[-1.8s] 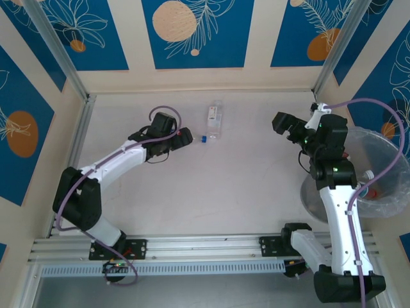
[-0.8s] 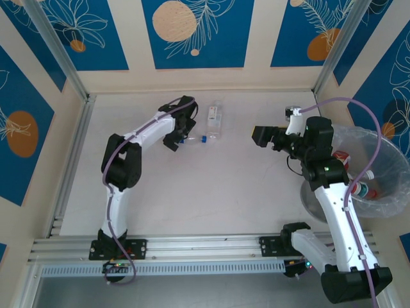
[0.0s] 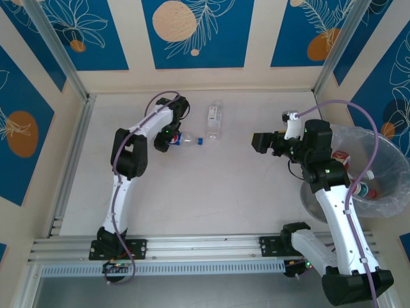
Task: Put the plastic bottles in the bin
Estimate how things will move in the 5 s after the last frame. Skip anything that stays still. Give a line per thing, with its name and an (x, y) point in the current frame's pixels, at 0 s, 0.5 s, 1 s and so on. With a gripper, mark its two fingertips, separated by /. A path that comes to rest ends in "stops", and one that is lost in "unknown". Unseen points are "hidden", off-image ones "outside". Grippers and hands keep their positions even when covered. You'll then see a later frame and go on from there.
Pepsi bottle with blue cap: (179, 139) (175, 142) (170, 144) (170, 150) (179, 157) (187, 152) (192, 147) (192, 145) (193, 142) (195, 138) (197, 135)
robot's left gripper: (161, 148)/(169, 132) (159, 146)/(165, 135) (157, 142)/(165, 135) (162, 145)/(170, 141) (174, 154)/(181, 150) (186, 145)/(192, 141) (191, 140)/(196, 135) (192, 140)/(198, 135) (189, 136)/(197, 130) (187, 132)/(202, 123) (172, 120)/(189, 113)
robot's right gripper: (254, 135)/(275, 133) (254, 136)/(275, 134) (253, 135)/(274, 133) (245, 136)/(265, 136) (229, 152)/(245, 157) (204, 165)/(218, 170) (191, 168)/(201, 170) (189, 169)/(195, 170) (189, 168)/(193, 169) (190, 166)/(193, 166) (195, 164)/(199, 164)

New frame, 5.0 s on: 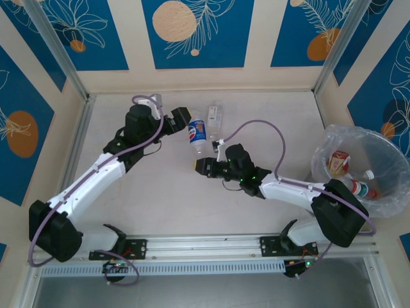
Pepsi bottle with blue cap: (197, 135) (234, 116) (285, 110) (347, 129) (364, 157) (360, 168) (358, 173) stops
robot's left gripper: (172, 120)/(189, 113) (156, 132)/(175, 124) (162, 134)/(181, 127) (169, 132)/(187, 126) (172, 133)/(190, 126) (174, 133)/(192, 126) (176, 135)/(194, 129) (160, 139)/(181, 131) (152, 148)/(173, 139) (145, 159)/(165, 149) (143, 160)/(164, 150)
robot's right gripper: (195, 163)/(199, 164) (221, 146)/(225, 146) (263, 141)/(269, 141) (308, 147)/(311, 151) (324, 151)/(322, 163) (318, 141)/(317, 161) (271, 122)/(287, 138) (240, 123)/(262, 131) (223, 120)/(244, 125) (210, 118)/(230, 122) (205, 126)/(224, 128)

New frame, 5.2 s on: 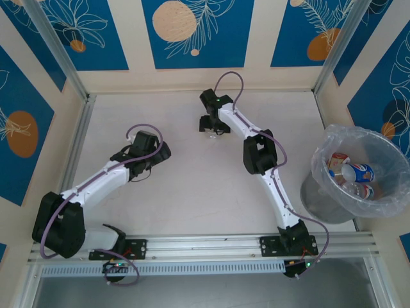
clear bottle with white label: (215, 119) (217, 120) (217, 117) (238, 107) (259, 98) (286, 92) (340, 104) (378, 130) (389, 141) (377, 149) (376, 148)
robot's left gripper: (143, 161)/(163, 150) (144, 161)/(163, 150) (145, 161)/(164, 151) (148, 157)/(168, 147) (156, 153)/(174, 144) (176, 146)/(193, 143) (185, 141)/(201, 141) (190, 133)/(206, 134) (193, 132)/(209, 133) (192, 132)/(209, 133) (172, 130)/(191, 128)
robot's right gripper: (206, 130)/(223, 131) (210, 131)/(220, 131) (209, 129)/(219, 128) (212, 124)/(224, 124) (230, 114)/(243, 114) (270, 113)/(285, 115) (318, 122)/(334, 128) (356, 147)/(372, 157) (360, 152)/(381, 169) (341, 139)/(369, 158) (318, 125)/(347, 139)

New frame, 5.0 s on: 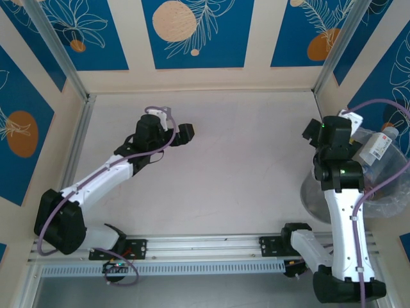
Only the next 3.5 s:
Pepsi bottle with blue cap: (358, 173) hidden hidden hidden (337, 155) stops
clear bottle with white label: (376, 148) (357, 139) (333, 128) (332, 130) (334, 133) stops
bin with clear plastic liner: (358, 175) (355, 170) (341, 158) stops
robot's left gripper: (172, 130)/(191, 128) (167, 133)/(187, 129) (169, 134)/(188, 130) (160, 134)/(180, 129) (96, 153)/(119, 142) (105, 161)/(127, 155) (115, 153)/(137, 151) (119, 149)/(141, 149)
robot's right gripper: (320, 125)/(348, 140) (361, 143)/(381, 167) (324, 124)/(349, 140) (274, 124)/(298, 125) (246, 150)/(265, 143) (250, 150)/(269, 144) (250, 145)/(269, 140) (256, 143)/(276, 140)

